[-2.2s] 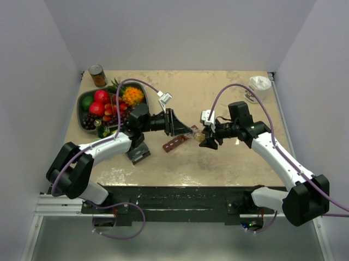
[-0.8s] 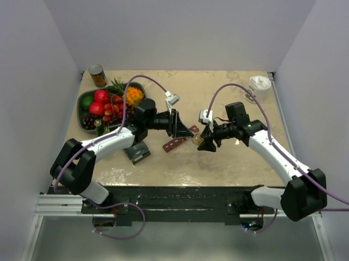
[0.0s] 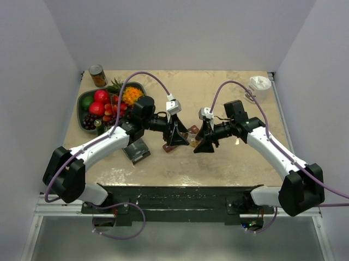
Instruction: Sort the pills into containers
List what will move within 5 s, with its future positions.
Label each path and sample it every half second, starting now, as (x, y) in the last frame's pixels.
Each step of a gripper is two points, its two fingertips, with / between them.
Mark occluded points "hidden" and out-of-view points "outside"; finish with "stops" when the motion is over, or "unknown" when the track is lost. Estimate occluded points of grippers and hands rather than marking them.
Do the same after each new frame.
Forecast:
robot's left gripper: (187, 131)/(189, 143) (176, 131)/(180, 144) (171, 123)/(176, 135) (183, 123)/(190, 129) (185, 129)/(191, 134) (182, 135)/(188, 140) (163, 141)/(170, 146) (181, 130)/(185, 137) (186, 131)/(191, 136) (188, 135)/(190, 140) (182, 133)/(182, 149)

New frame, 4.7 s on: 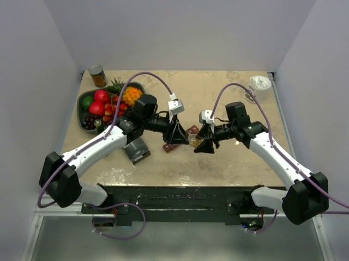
robot's left gripper: (187, 136)/(188, 142) (179, 129)/(181, 150) (174, 135)/(181, 140) (182, 139)/(188, 138) (187, 138)/(191, 137) (189, 140)/(191, 143) (187, 136)/(186, 148) (178, 125)/(181, 143) (186, 136)/(189, 149) (189, 138)/(191, 146) (189, 139)/(191, 144)

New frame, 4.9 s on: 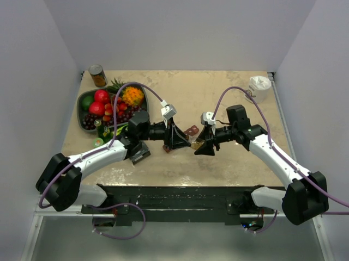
clear pill bottle: (194, 142) (181, 136) (164, 126) (153, 126) (152, 129) (152, 129) (152, 129) (152, 129) (152, 129) (152, 129) hidden
dark red pill organizer: (181, 139) (181, 139) (181, 139) (181, 139) (181, 139) (181, 139) (181, 139) (181, 139) (181, 139) (181, 139) (184, 146)
robot's left gripper: (189, 139)/(191, 144) (177, 135)/(181, 139) (155, 119)/(162, 123) (148, 124)/(155, 128) (145, 122)/(157, 129) (138, 110)/(155, 119) (142, 113)/(158, 124) (151, 125)/(162, 141) (154, 130)/(163, 148) (155, 134)/(162, 151) (162, 137)/(167, 140)
robot's right gripper: (194, 152)/(194, 143) (195, 152)/(196, 135) (198, 147)/(202, 130) (199, 147)/(203, 130) (199, 147)/(203, 130) (200, 147)/(203, 130) (201, 141)/(201, 122) (201, 145)/(195, 127) (193, 140)/(187, 125) (192, 139)/(188, 130) (197, 147)/(194, 139)

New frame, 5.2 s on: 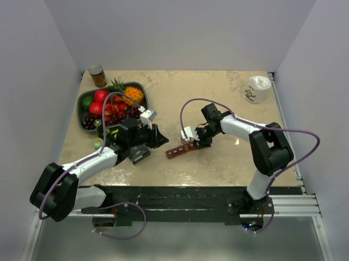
robot's left gripper: (166, 138)/(168, 140) (178, 133)/(179, 133) (180, 135)/(180, 135) (185, 139)/(185, 139) (184, 149)/(184, 149) (182, 142)/(182, 142) (176, 151)/(176, 151) (175, 151)/(175, 151) (175, 151)/(175, 151) (176, 151)/(176, 151) (173, 150)/(173, 150)
robot's right gripper: (197, 148)/(195, 140) (198, 151)/(196, 143) (197, 151)/(195, 143) (197, 151)/(195, 143) (197, 151)/(196, 144) (197, 153)/(194, 138) (194, 138)/(193, 135) (184, 149)/(184, 148) (184, 151)/(184, 151) (184, 147)/(184, 147) (185, 151)/(185, 150)

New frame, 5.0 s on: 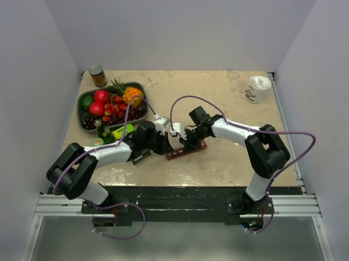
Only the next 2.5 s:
robot's left gripper: (173, 150)/(174, 150) (172, 149)/(172, 149) (168, 142)/(168, 142) (167, 142)/(167, 142) (156, 132)/(164, 136) (130, 112)/(148, 121)
robot's right gripper: (185, 150)/(185, 150) (184, 149)/(184, 148) (187, 147)/(187, 147) (186, 148)/(186, 148) (193, 131)/(193, 126) (209, 114)/(221, 97)

